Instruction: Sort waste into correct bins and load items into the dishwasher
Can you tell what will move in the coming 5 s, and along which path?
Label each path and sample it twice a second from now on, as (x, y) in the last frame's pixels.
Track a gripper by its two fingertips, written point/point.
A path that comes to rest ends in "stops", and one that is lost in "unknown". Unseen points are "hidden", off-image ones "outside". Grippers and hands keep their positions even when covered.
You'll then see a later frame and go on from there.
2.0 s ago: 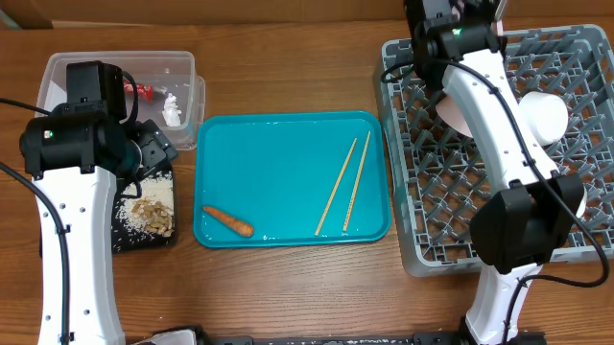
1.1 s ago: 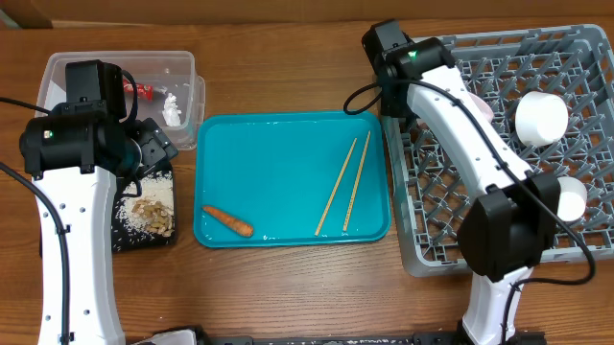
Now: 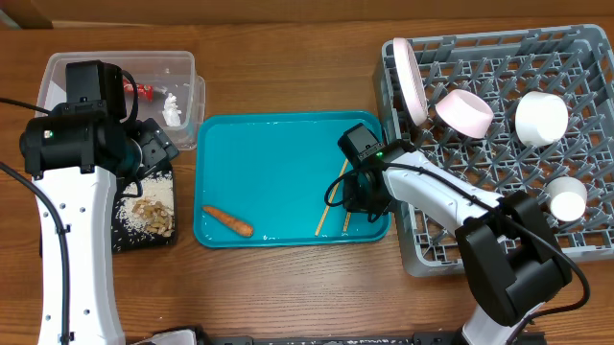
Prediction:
wooden chopstick: (357, 181) (356, 181) (357, 185) (360, 166) (383, 175) (407, 183) (421, 189) stops
wooden chopstick: (336, 187) (336, 187) (336, 187) (335, 188) (335, 188) (335, 188) (335, 188) (335, 188) (337, 188) (343, 187) (371, 187)
robot's right gripper: (354, 206)/(369, 208) (344, 200)/(359, 203) (357, 206)/(360, 207) (363, 185)/(363, 185) (429, 185)/(429, 185) (406, 149)/(423, 149) (331, 179)/(349, 177) (330, 200)/(344, 199) (335, 200)/(348, 200) (346, 203)/(346, 203) (389, 162)/(389, 162)

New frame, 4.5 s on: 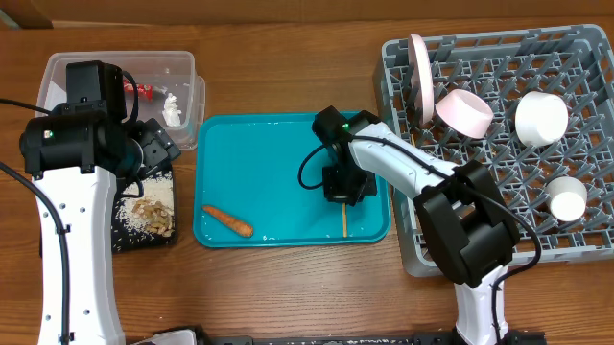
wooden chopstick: (343, 187) (371, 187) (399, 188) (421, 188) stops
small carrot: (228, 221) (228, 221) (228, 221) (228, 221) (228, 221) (228, 222) (228, 224) (175, 221) (109, 217) (98, 220) (100, 225)
robot's left gripper: (125, 184)/(166, 153) (125, 183)/(166, 152) (125, 183)/(166, 152) (166, 192)/(205, 163) (217, 232)/(249, 204) (224, 242)/(248, 217) (233, 230)/(240, 224) (199, 182)/(206, 176) (97, 217)/(101, 209) (109, 236)/(115, 228) (95, 160)/(122, 137)
robot's right gripper: (346, 203)/(346, 203) (389, 162)/(389, 162) (414, 188)/(423, 187) (458, 127)/(483, 133) (473, 124)/(501, 135) (473, 126)/(501, 136) (473, 127)/(501, 138) (473, 128)/(501, 138) (473, 128)/(501, 138) (473, 130)/(500, 141) (451, 94)/(487, 105)

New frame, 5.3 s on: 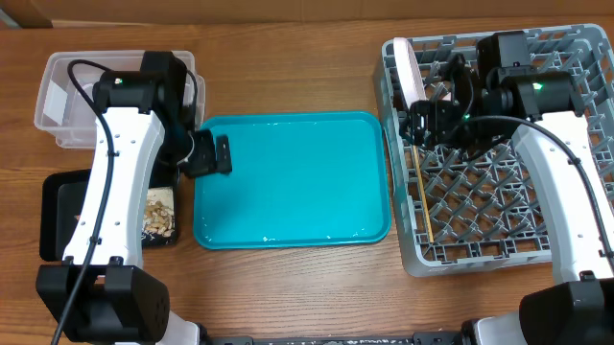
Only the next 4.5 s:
robot's left gripper: (176, 185)/(227, 173) (170, 203)/(224, 196) (161, 224)/(216, 217) (161, 224)/(216, 218) (161, 225)/(216, 218) (161, 225)/(216, 218) (153, 226)/(208, 217) (159, 198)/(209, 193) (167, 204)/(217, 201) (167, 204)/(217, 201)
robot's right gripper: (402, 135)/(447, 140) (431, 173)/(481, 176) (443, 199)/(495, 201) (448, 208)/(502, 204) (442, 195)/(492, 191) stops

